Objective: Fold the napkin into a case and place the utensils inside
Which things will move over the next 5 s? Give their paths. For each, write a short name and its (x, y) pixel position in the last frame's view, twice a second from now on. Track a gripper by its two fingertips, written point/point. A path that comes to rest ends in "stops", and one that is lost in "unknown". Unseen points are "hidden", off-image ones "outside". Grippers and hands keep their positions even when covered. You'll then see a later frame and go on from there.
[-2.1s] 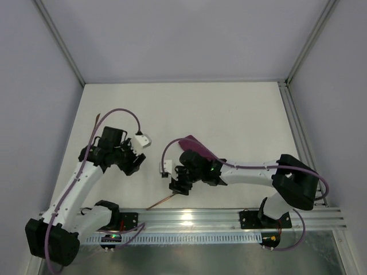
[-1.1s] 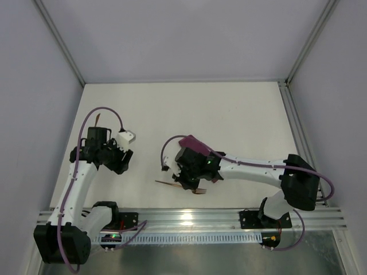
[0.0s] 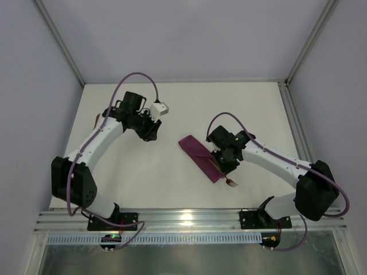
copper fork: (222, 172) (219, 171) (218, 171) (215, 167) (210, 159) (206, 156) (204, 153) stops
robot's left gripper: (153, 135)/(156, 139) (178, 131)/(183, 134) (181, 136)/(184, 138) (181, 139)/(182, 140) (182, 138)/(182, 138) (182, 139)/(182, 139) (182, 139)/(182, 139) (181, 137)/(181, 138) (171, 120)/(176, 125) (86, 129)/(96, 131) (87, 137)/(93, 138)
robot's right gripper: (224, 174)/(224, 174) (220, 173)/(220, 173) (218, 173)/(218, 173) (217, 169)/(217, 169) (211, 161)/(211, 161) (208, 160)/(208, 160) (207, 157)/(207, 157) (205, 156)/(208, 154) (204, 151)/(212, 146) stops

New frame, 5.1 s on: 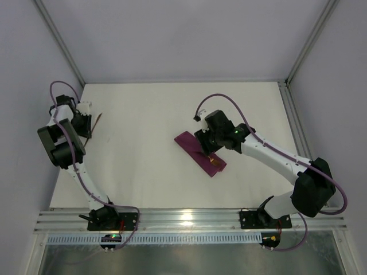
copper knife: (93, 130) (97, 136) (141, 145) (148, 154) (154, 163) (168, 167) (186, 164) hidden hidden hidden hidden
robot's left gripper: (88, 137)/(92, 137) (95, 143)/(95, 143) (132, 150)/(132, 150) (152, 166)/(152, 166) (152, 171)/(152, 171) (152, 166)/(154, 171) (158, 143)/(162, 149) (171, 140)/(175, 146) (179, 134)/(185, 139) (178, 134)/(184, 138) (178, 137)/(178, 137)
robot's right gripper: (202, 150)/(211, 145) (202, 149)/(210, 143) (177, 155)/(182, 144) (159, 167)/(158, 155) (163, 163)/(162, 157) (168, 160)/(168, 160) (202, 167)/(202, 167) (214, 167)/(214, 167) (215, 168)/(215, 168) (215, 167)/(215, 167) (213, 166)/(213, 166)

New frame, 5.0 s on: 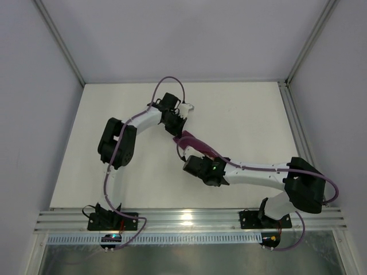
purple folded napkin: (200, 151) (179, 151) stops
copper fork: (203, 150) (181, 148) stops
copper knife: hidden (199, 159) (199, 160) (197, 160) (194, 159) (192, 159) (192, 159) (192, 159) (192, 159) (192, 159) (183, 156)
robot's left gripper: (180, 137)/(180, 137) (157, 141)/(157, 141) stops
robot's right gripper: (214, 166)/(214, 166) (203, 157)/(203, 157) (201, 155)/(201, 155) (196, 155)/(196, 155) (191, 155)/(192, 153) (189, 164)/(190, 154) (190, 160)/(195, 153) (221, 174)/(221, 174) (215, 171)/(215, 171) (210, 168)/(210, 168) (202, 167)/(202, 167)

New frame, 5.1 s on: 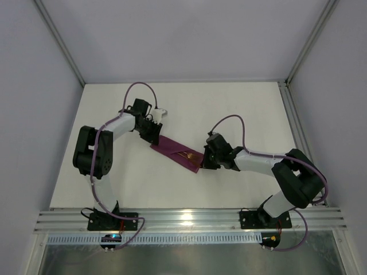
purple folded napkin: (178, 154) (178, 153) (178, 153) (178, 153) (178, 153) (178, 153) (178, 153) (178, 153) (178, 153) (177, 152) (174, 144)
copper fork: (180, 151) (180, 150) (179, 150) (179, 150) (179, 150) (179, 150) (179, 150) (179, 150) (179, 150) (179, 150) (176, 142)
copper knife: (182, 156) (181, 155) (181, 155) (181, 155) (181, 155) (180, 155) (178, 154) (178, 154) (178, 154) (177, 153) (176, 145)
robot's left gripper: (156, 143)/(158, 144) (155, 143)/(158, 144) (154, 141)/(157, 143) (154, 143)/(155, 144) (154, 143)/(155, 144) (154, 143)/(155, 144) (154, 143)/(156, 144) (154, 143)/(156, 144) (152, 139)/(154, 141) (149, 140)/(151, 142) (140, 136)/(143, 137)
robot's right gripper: (201, 166)/(201, 166) (203, 160)/(207, 160) (179, 151)/(181, 149) (180, 157)/(182, 156) (182, 158)/(183, 156) (180, 155)/(180, 155) (177, 156)/(178, 155) (187, 148)/(193, 144) (204, 161)/(210, 162) (199, 160)/(202, 161) (199, 146)/(200, 146)

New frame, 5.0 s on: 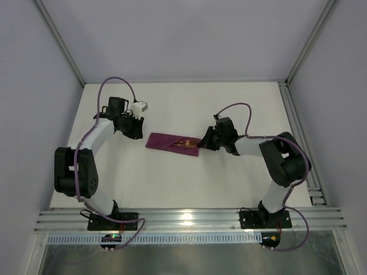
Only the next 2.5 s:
purple folded napkin: (174, 144) (183, 125) (210, 111) (221, 107) stops
copper fork: (176, 142) (186, 122) (212, 109) (224, 105) stops
copper knife: (175, 144) (185, 126) (211, 112) (222, 107) stops
robot's left gripper: (140, 136)/(143, 137) (131, 136)/(133, 137) (127, 137)/(129, 138) (126, 138)/(128, 138) (116, 141)/(119, 143) (103, 164)/(113, 167)
robot's right gripper: (199, 146)/(200, 146) (203, 120)/(203, 120) (235, 109)/(235, 109) (240, 100)/(251, 107) (263, 93)/(279, 100) (274, 133)/(290, 145)

